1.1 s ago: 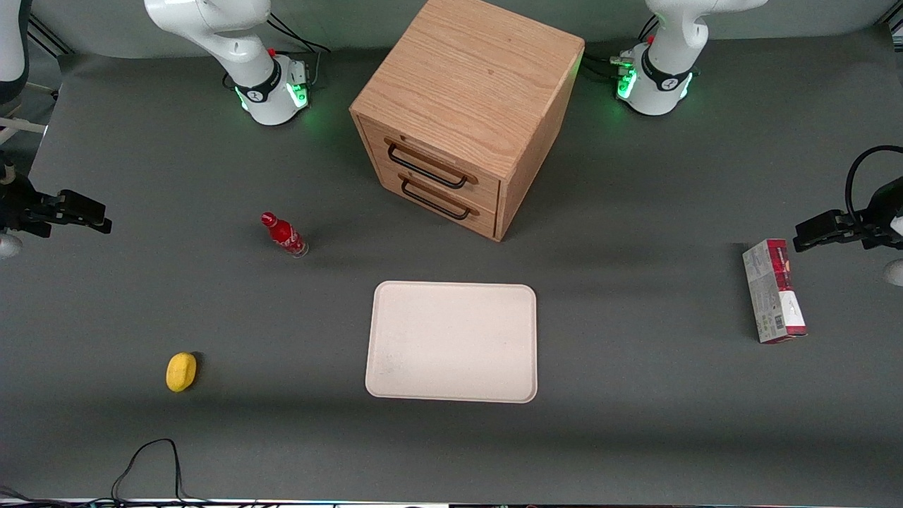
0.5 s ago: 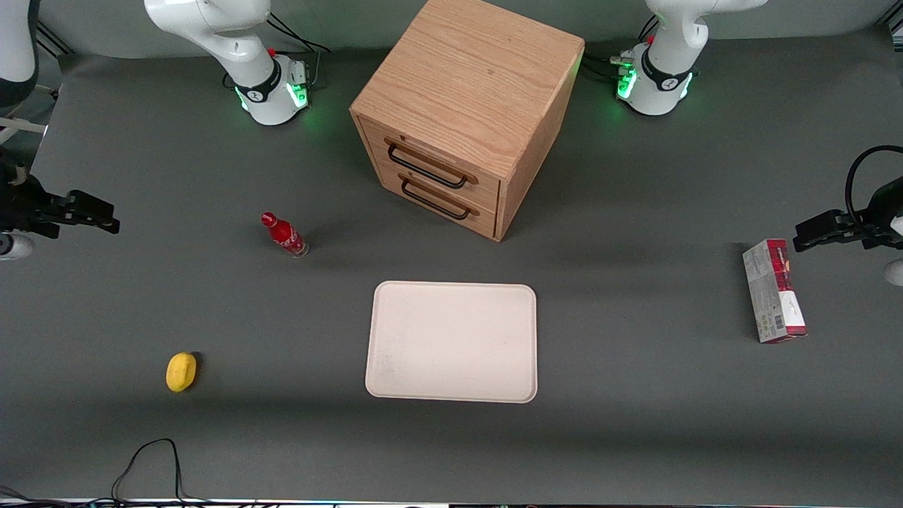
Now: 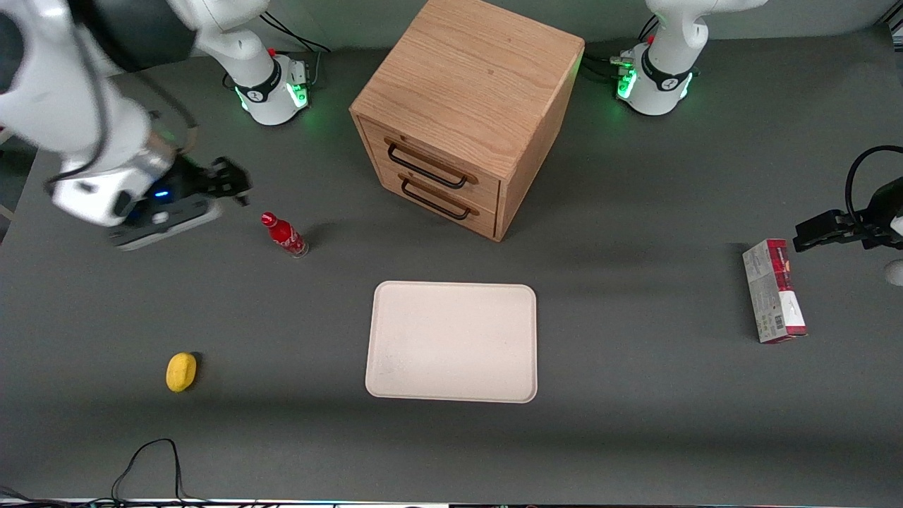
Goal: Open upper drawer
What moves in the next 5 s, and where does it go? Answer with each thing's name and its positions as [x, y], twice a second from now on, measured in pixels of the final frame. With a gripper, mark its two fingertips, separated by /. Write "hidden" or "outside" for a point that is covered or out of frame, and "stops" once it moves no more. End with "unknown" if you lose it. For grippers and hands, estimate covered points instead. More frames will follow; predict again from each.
wooden upper drawer with black handle: [459, 111] [459, 111] [459, 111] [459, 111] [459, 111] [459, 111] [459, 111] [459, 111] [456, 116] [450, 127] [444, 138]
gripper: [191, 222]/[244, 201] [334, 183]/[373, 151] [362, 176]/[398, 142] [381, 170]/[411, 130] [389, 185]/[418, 146] [395, 194]/[422, 156] [398, 199]/[424, 163] [398, 207]/[424, 171] [399, 212]/[424, 178] [398, 214]/[423, 180] [383, 243]/[409, 209]

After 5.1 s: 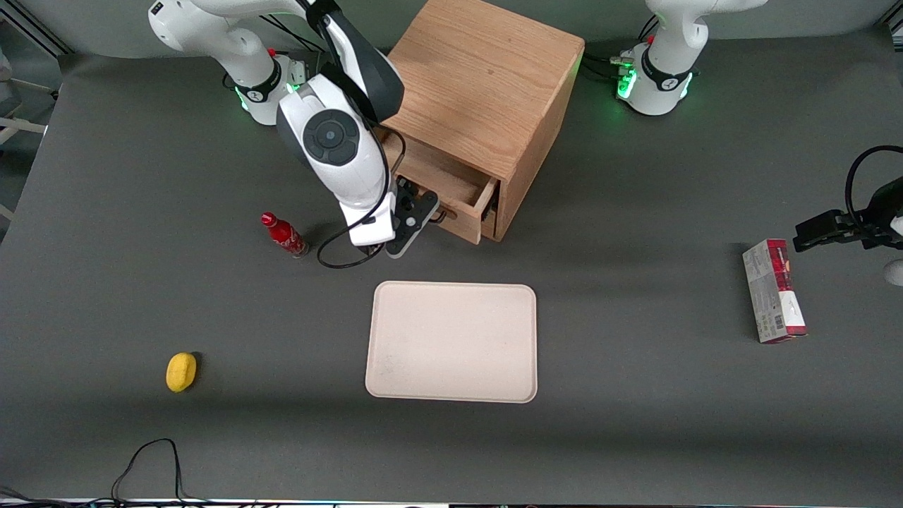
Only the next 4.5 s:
wooden upper drawer with black handle: [443, 140] [429, 164] [414, 188] [405, 203] [400, 210] stops
gripper: [381, 247]/[407, 212] [365, 265]/[393, 230] [335, 290]/[364, 254] [319, 306]/[349, 271] [319, 314]/[349, 279] [304, 298]/[336, 258] [201, 284]/[250, 249] [79, 254]/[138, 246] [30, 249]/[85, 247] [47, 231]/[102, 230]

